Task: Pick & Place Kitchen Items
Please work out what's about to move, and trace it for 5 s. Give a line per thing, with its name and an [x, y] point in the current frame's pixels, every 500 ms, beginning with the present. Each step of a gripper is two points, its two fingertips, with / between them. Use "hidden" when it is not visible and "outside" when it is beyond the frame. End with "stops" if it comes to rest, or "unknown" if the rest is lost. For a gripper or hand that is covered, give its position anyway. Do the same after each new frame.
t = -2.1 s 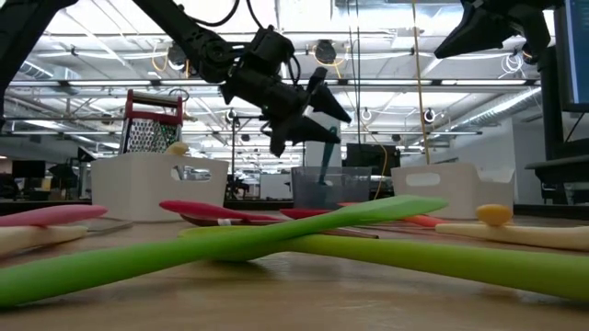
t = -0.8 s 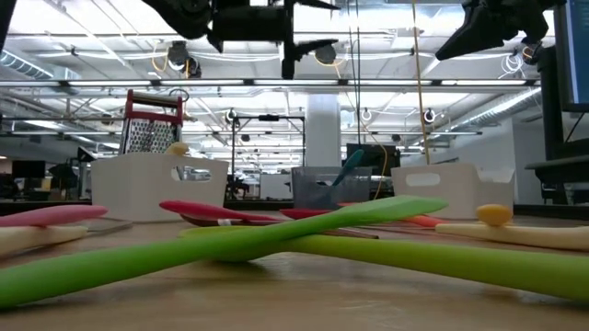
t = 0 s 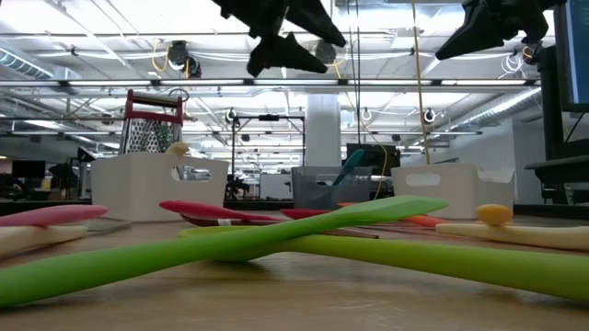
robot's left gripper: [326, 70]/[341, 47] [319, 77]/[334, 46] [266, 107]/[289, 81] [257, 92]/[282, 60] [253, 96]/[280, 66] [229, 149]/[263, 121] [205, 168]/[242, 147] [203, 180]/[241, 161] [201, 214]/[242, 199] [196, 237]/[237, 225] [206, 232]/[213, 230]

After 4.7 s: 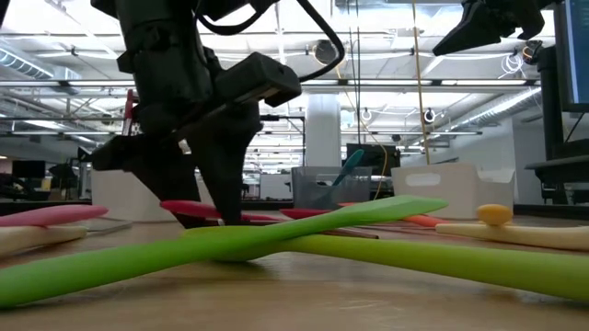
pinkish-red spatula: [225, 212] [222, 208] [257, 133] [318, 55] [327, 84] [326, 107] [325, 129] [321, 146] [319, 156] [327, 172] [329, 176]
robot's left gripper: [199, 236]/[227, 229] [209, 224]/[218, 222] [261, 131]/[269, 125] [332, 49]/[337, 42] [330, 80]/[333, 75] [324, 94]/[326, 90] [342, 128]/[344, 124] [331, 139]/[334, 135] [324, 147]/[330, 138] [330, 140]/[342, 121] [360, 89]/[365, 65]

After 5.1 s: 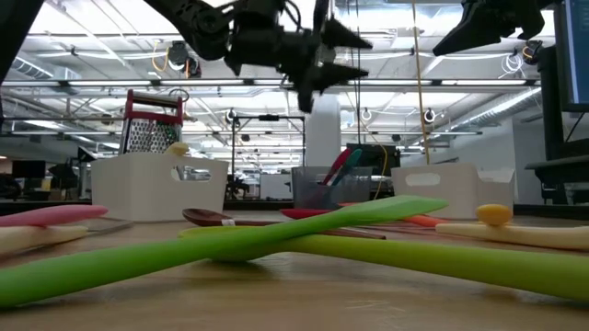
robot's left gripper: [370, 69]/[373, 42] [401, 26]/outside outside [342, 91]/[368, 31] [289, 122]/[315, 66] [259, 128]/[284, 70] [227, 145]/[252, 92] [227, 145]/[255, 93] [229, 145]/[258, 94] [230, 143]/[258, 92] [270, 109]/[302, 44]
robot's right gripper: [434, 55]/[434, 54] [434, 54]/[434, 54] [434, 54]/[434, 54] [429, 45]/[429, 45] [427, 41]/[427, 41] [427, 41]/[427, 41] [426, 40]/[426, 40] [415, 5]/[415, 6] [415, 4]/[415, 4] outside outside

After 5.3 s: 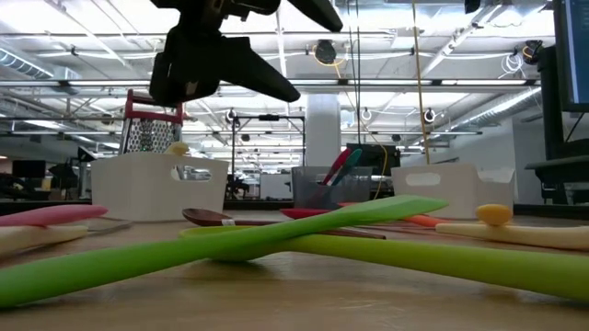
green spatula: [210, 246] [210, 246] [210, 246] [210, 246] [207, 248] [200, 252] [193, 256] [192, 244] [193, 229] [217, 173] [275, 55]
robot's left gripper: [296, 94]/[330, 31] [312, 149]/[360, 106] [313, 159]/[364, 124] [301, 184]/[352, 154] [287, 193]/[331, 173] [289, 215]/[332, 205] [297, 239]/[344, 229] [308, 234]/[346, 227] [322, 232]/[328, 231] [323, 213]/[323, 213] [354, 72]/[355, 70]

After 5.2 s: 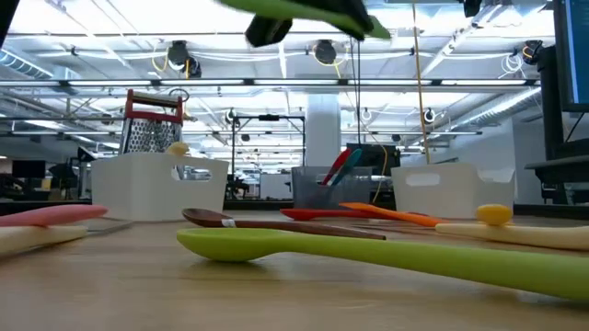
green spatula: [298, 8] [341, 4] [362, 5] [352, 28] [351, 31] [358, 12] hidden hidden [374, 18] [372, 28] [363, 42]
robot's left gripper: [363, 29]/[363, 29] outside [379, 12]/[379, 11] [353, 46]/[353, 46] [357, 37]/[357, 36] outside outside outside outside [367, 36]/[375, 19] [340, 63]/[348, 50]
robot's right gripper: outside outside outside outside outside outside/[389, 13] outside/[372, 11] outside/[364, 4] [364, 17]/[364, 22] [363, 24]/[363, 29] [365, 55]/[365, 58]

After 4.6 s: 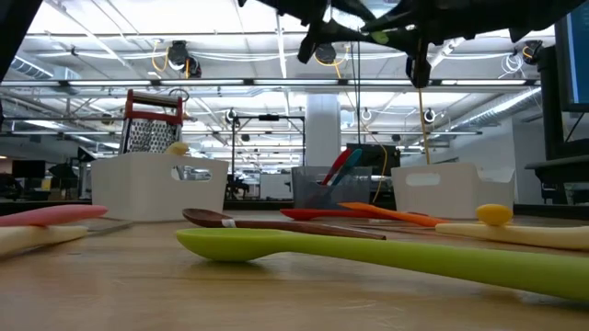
green spatula: [372, 30] [361, 45] [345, 69] [344, 113] [339, 137] [341, 152] [341, 157] [338, 162] [336, 168] stops
robot's left gripper: [360, 47]/[368, 31] [331, 70]/[340, 57] [302, 68]/[309, 60] [305, 65]/[309, 58] [317, 74]/[319, 66] [317, 85]/[319, 76] [320, 80]/[321, 72] [320, 79]/[322, 70] [320, 75]/[319, 64] [321, 61]/[319, 44] [331, 54]/[334, 34]
robot's right gripper: [363, 29]/[363, 33] [364, 55]/[365, 59] [349, 62]/[349, 65] [346, 101]/[347, 104] [341, 120]/[342, 122] [337, 128]/[339, 135] [330, 113]/[334, 126] [325, 101]/[329, 115] [327, 57]/[328, 71] [373, 35]/[373, 37] [414, 40]/[414, 41]

